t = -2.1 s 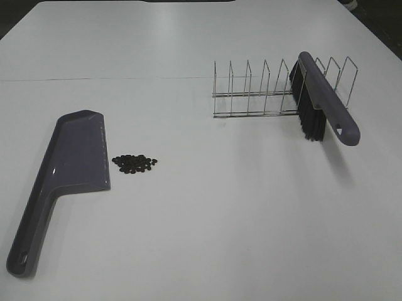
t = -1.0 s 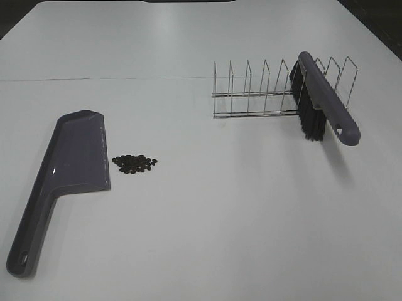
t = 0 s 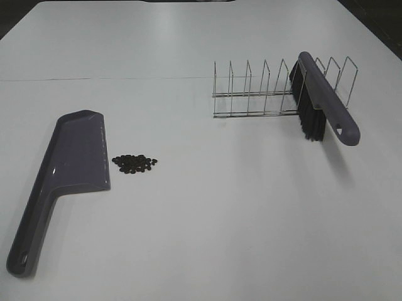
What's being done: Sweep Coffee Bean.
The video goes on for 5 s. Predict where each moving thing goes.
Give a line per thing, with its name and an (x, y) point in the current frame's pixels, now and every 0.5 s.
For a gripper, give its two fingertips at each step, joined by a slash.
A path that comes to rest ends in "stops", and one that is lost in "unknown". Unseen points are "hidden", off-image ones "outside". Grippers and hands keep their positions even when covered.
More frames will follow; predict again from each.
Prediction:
gray dustpan: (63, 178) (63, 178) (63, 178) (63, 178) (63, 178) (63, 178) (63, 178) (62, 178) (56, 174) (46, 165) (38, 157)
left gripper: outside outside outside outside outside (46, 198)/(1, 204) (53, 208)/(5, 216) (56, 216)/(11, 224) (39, 213)/(16, 214) (11, 206)/(0, 204) (0, 196)/(0, 193)

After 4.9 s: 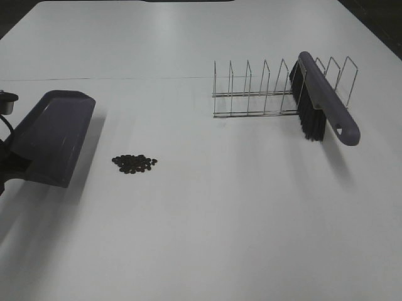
gray dustpan: (38, 157) (38, 157) (38, 157) (38, 157) (39, 155) (40, 154) (40, 154) (40, 155) (38, 157) (36, 159) (34, 166)
gray brush with black bristles: (321, 102) (321, 102) (321, 102) (321, 102) (321, 102) (321, 102) (321, 102) (323, 102) (340, 86) (358, 69) (369, 63)
right gripper: outside (384, 47)/(401, 43) (343, 53)/(378, 48) (310, 78)/(351, 74) (304, 90)/(338, 88) (305, 91)/(333, 88) (305, 92)/(331, 90) (311, 96)/(332, 91) (330, 79)/(351, 73) (350, 62)/(371, 55) (362, 57)/(384, 49)

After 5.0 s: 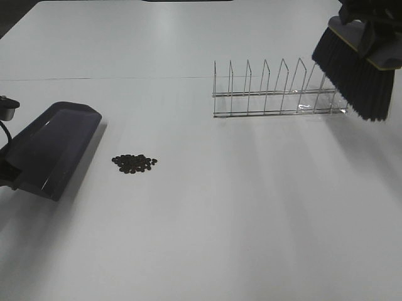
gray dustpan: (34, 166) (49, 172) (65, 179) (72, 182) (75, 184) stops
gray brush with black bristles: (369, 63) (312, 99) (256, 136) (206, 161) (160, 179) (128, 179) (114, 161) (132, 140) (189, 136) (156, 174) (111, 180)
pile of dark coffee beans: (134, 164) (134, 164) (134, 164) (130, 165) (122, 169) hidden hidden hidden (84, 172) (84, 172) hidden
left gripper: (0, 203)/(0, 198) (10, 210)/(2, 202) (19, 217)/(3, 207) (26, 223)/(7, 212) (32, 229)/(11, 218) (33, 231)/(13, 219) (36, 231)/(14, 219) (38, 230)/(16, 219) stops
right gripper: (362, 57)/(384, 49) (298, 95)/(318, 87) (234, 133)/(253, 125) (181, 157)/(201, 149) (137, 173)/(159, 165) (109, 168)/(133, 162) (100, 149)/(124, 144) (116, 131)/(140, 126) (172, 133)/(194, 124) (137, 164)/(161, 158) (99, 167)/(123, 165)

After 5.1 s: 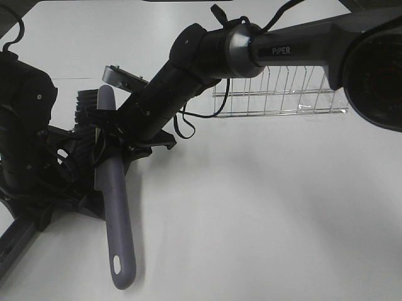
gray dustpan: (77, 185) (72, 194) (69, 203) (72, 209) (73, 211) (75, 200) (74, 184) (57, 166) (63, 156) (67, 158) (72, 175)
gray brush with black bristles: (106, 179) (162, 153) (200, 143) (158, 180) (121, 193) (160, 135) (231, 79) (334, 109) (364, 132) (348, 127) (340, 112)
pile of dark coffee beans: hidden hidden (72, 179) hidden hidden hidden (72, 166) (57, 150) (66, 137) (69, 139) (75, 156)
left gripper: (41, 230)/(18, 220) (30, 241)/(8, 230) (22, 251)/(1, 240) (28, 256)/(7, 244) (32, 260)/(10, 247) (35, 250)/(11, 238) (36, 236)/(12, 226) (30, 218)/(6, 210) (45, 203)/(18, 198) (50, 204)/(24, 200) (53, 217)/(27, 211)
right gripper: (95, 166)/(119, 164) (149, 146)/(173, 137) (185, 140)/(208, 126) (140, 169)/(165, 157) (100, 180)/(127, 170) (140, 126)/(165, 116) (213, 73)/(236, 62) (321, 105)/(345, 94) (356, 125)/(381, 114) (338, 123)/(360, 113) (328, 105)/(350, 96)

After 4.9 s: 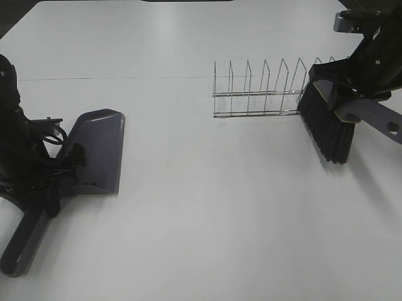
gray dustpan: (72, 175) (72, 176) (75, 160) (77, 142) (76, 143) (80, 144) (86, 150) (88, 153) stops
gray brush with black bristles: (342, 117) (335, 100) (329, 97) (323, 95) (325, 105) stops
pile of dark coffee beans: (75, 156) (75, 157) (78, 142) (81, 125) (81, 127) (83, 128) (89, 133) (90, 137) stops
left gripper: (53, 217)/(27, 211) (53, 218)/(27, 212) (55, 201)/(30, 195) (58, 182)/(33, 177) (57, 184)/(31, 177) (62, 184)/(37, 179) (70, 185)/(45, 181) (75, 169)/(34, 168) (70, 140)/(15, 141) outside outside
right gripper: (330, 110)/(352, 100) (322, 93)/(345, 86) (317, 91)/(339, 84) (311, 90)/(333, 83) (298, 90)/(341, 88) (318, 35)/(373, 36) (370, 79)/(396, 83) outside outside outside outside

